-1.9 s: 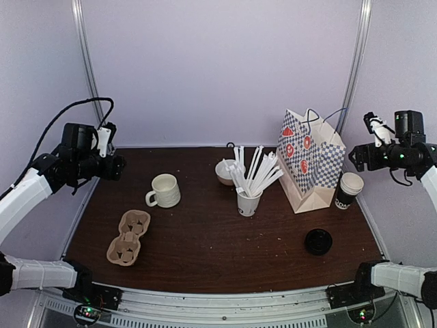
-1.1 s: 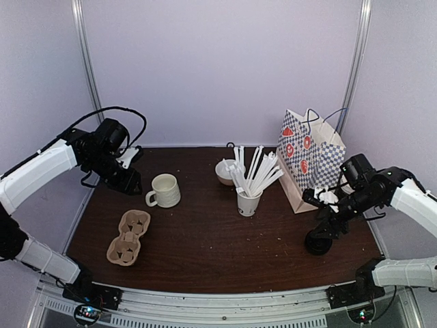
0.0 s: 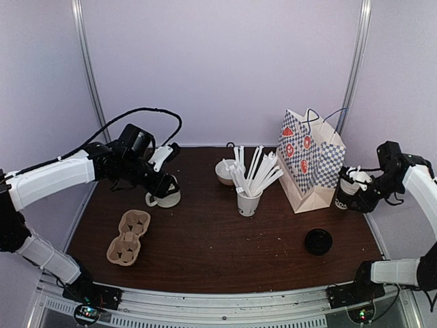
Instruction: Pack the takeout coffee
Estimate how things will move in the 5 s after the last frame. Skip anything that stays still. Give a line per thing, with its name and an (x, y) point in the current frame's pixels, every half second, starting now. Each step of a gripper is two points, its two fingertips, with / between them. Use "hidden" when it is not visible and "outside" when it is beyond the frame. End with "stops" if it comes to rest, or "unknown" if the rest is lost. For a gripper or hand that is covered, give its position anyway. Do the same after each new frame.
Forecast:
inner black paper cup: (349, 189) (349, 189) (350, 189) (352, 189) (355, 186) (356, 195) (353, 199) (307, 214) (266, 217) (245, 220) (243, 219)
outer black paper cup: (348, 192) (348, 192) (349, 192) (350, 192) (353, 189) (355, 198) (351, 201) (306, 217) (264, 221) (243, 224) (241, 223)
robot's left gripper: (167, 182)/(178, 190) (161, 172)/(174, 181) (160, 171)/(173, 181) (161, 173)/(174, 182) (162, 174)/(175, 183) (165, 177)/(177, 186) (170, 174)/(183, 183) (186, 188)/(200, 192) (208, 207)/(222, 206) (224, 216)/(237, 213) (223, 219)/(236, 215)
robot's right gripper: (349, 208)/(354, 200) (352, 187)/(359, 179) (351, 187)/(355, 182) (352, 190)/(353, 188) (358, 184)/(358, 184) (358, 192)/(358, 192) (357, 196)/(357, 196) (311, 215)/(311, 215) (259, 220)/(259, 220) (249, 222)/(249, 222) (248, 221)/(248, 221)

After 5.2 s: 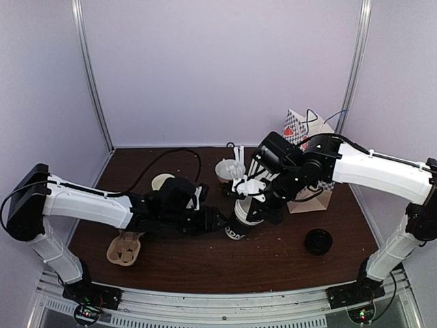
inner black paper cup: (244, 217) (244, 217) (246, 218) (248, 219) (250, 220) (249, 222) (250, 224) (252, 225) (256, 225) (252, 214) (241, 213)
outer black paper cup: (242, 221) (242, 221) (244, 221) (246, 222) (248, 224) (248, 226) (249, 227) (251, 228) (255, 228) (248, 230) (254, 229)
robot's left gripper: (215, 227)/(229, 223) (217, 217)/(232, 213) (229, 218)/(241, 214) (232, 224)/(246, 217) (213, 245)/(229, 238) (220, 216)/(235, 211) (230, 219)/(243, 216) (232, 220)/(243, 217) (240, 219)/(247, 216) (228, 230)/(237, 227) (227, 211)/(240, 210)
robot's right gripper: (249, 219)/(249, 219) (250, 220)/(250, 220) (250, 220)/(250, 220) (255, 222)/(255, 222) (256, 217)/(256, 217) (255, 225)/(255, 225) (253, 224)/(253, 224) (252, 225)/(252, 225) (258, 223)/(258, 223) (258, 215)/(258, 215) (272, 209)/(272, 209)

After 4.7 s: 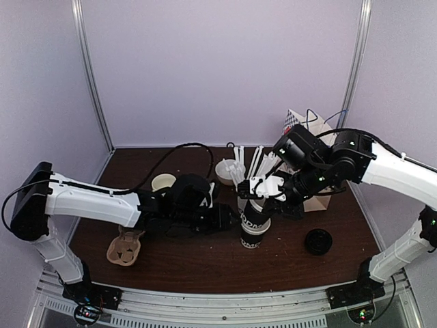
inner black paper cup: (257, 210) (231, 215) (204, 218) (199, 221) (206, 234) (206, 239) (207, 244) stops
robot's left gripper: (229, 224)/(241, 221) (201, 193)/(217, 196) (130, 173)/(150, 173) (132, 180)/(151, 181) (133, 184)/(152, 185) (135, 186)/(155, 187) (141, 169)/(164, 177) (158, 164)/(181, 182) (165, 168)/(188, 186) stops
robot's right gripper: (264, 211)/(264, 211) (268, 215)/(268, 215) (204, 218)/(204, 218) (196, 221)/(196, 221) (206, 245)/(206, 245) (209, 254)/(208, 248) (243, 235)/(239, 221) (320, 239)/(318, 230) (329, 254)/(324, 245) (327, 252)/(322, 245) (326, 249)/(325, 247)

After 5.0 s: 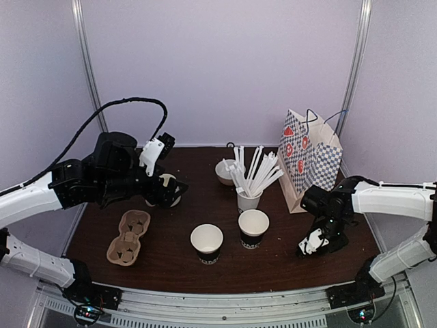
black plastic lid: hidden (302, 218) (286, 199) (282, 187) (282, 184) (269, 186) (235, 191) (201, 197) (197, 214) (203, 229) (205, 235)
robot's left gripper: (164, 170)/(187, 187) (182, 174)/(202, 194) (247, 187)/(263, 228) (261, 167)/(283, 209) (267, 171)/(287, 211) (268, 168)/(288, 204) (255, 170)/(274, 202) (183, 161)/(201, 191) (187, 199)/(198, 227) (199, 214)/(207, 240) (200, 221)/(208, 246)
robot's right gripper: (326, 249)/(325, 247) (313, 235)/(312, 233) (297, 207)/(296, 206) (294, 196)/(293, 195) (294, 190)/(293, 189) (294, 191)/(292, 190) (308, 186)/(298, 176) (296, 213)/(293, 197) (286, 228)/(283, 211) (294, 234)/(292, 217) (296, 234)/(293, 217)

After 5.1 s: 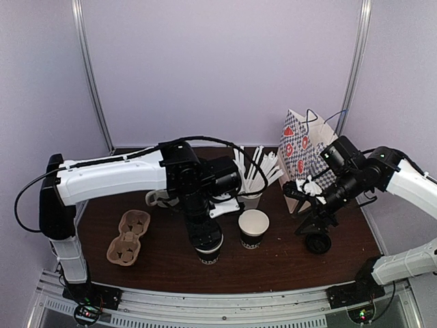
robot's left gripper: (200, 220)/(208, 245) (202, 223)/(210, 247) (204, 221)/(212, 247) (178, 191)/(191, 212) (171, 214)/(184, 217) (172, 227)/(183, 225) (180, 227)/(190, 225) (182, 232)/(192, 230) stops
robot's right gripper: (296, 233)/(294, 216) (297, 235)/(294, 218) (297, 235)/(294, 218) (285, 232)/(284, 218) (241, 226)/(241, 219) (228, 225)/(230, 222) (224, 231)/(225, 229) (223, 233)/(225, 231) (222, 235)/(224, 233) stops

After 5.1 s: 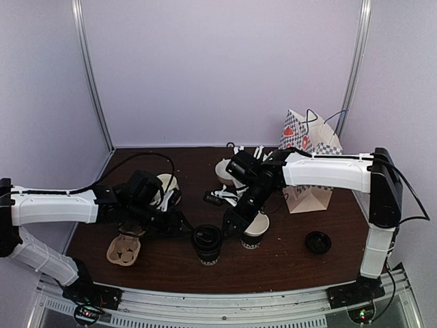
inner black paper cup: (208, 247) (207, 246) (205, 243) (199, 240) stops
black plastic lid: (207, 238) (206, 237) (203, 234) (194, 231) (193, 233) (193, 233) stops
robot's left gripper: (184, 235)/(194, 232) (188, 234)/(195, 232) (186, 225)/(197, 226) (187, 216)/(201, 220) (185, 217)/(200, 221) (187, 220)/(201, 224) (190, 210)/(205, 214) (173, 220)/(188, 224) (178, 228)/(191, 230) (168, 219)/(182, 219) (175, 218)/(187, 218)
robot's right gripper: (222, 238)/(225, 235) (222, 240)/(225, 238) (220, 240)/(224, 237) (221, 238)/(225, 234) (220, 238)/(224, 234) (219, 238)/(222, 234) (218, 238)/(223, 234) (214, 239)/(219, 236) (212, 230)/(216, 228) (212, 236)/(217, 233) (209, 241)/(215, 238)

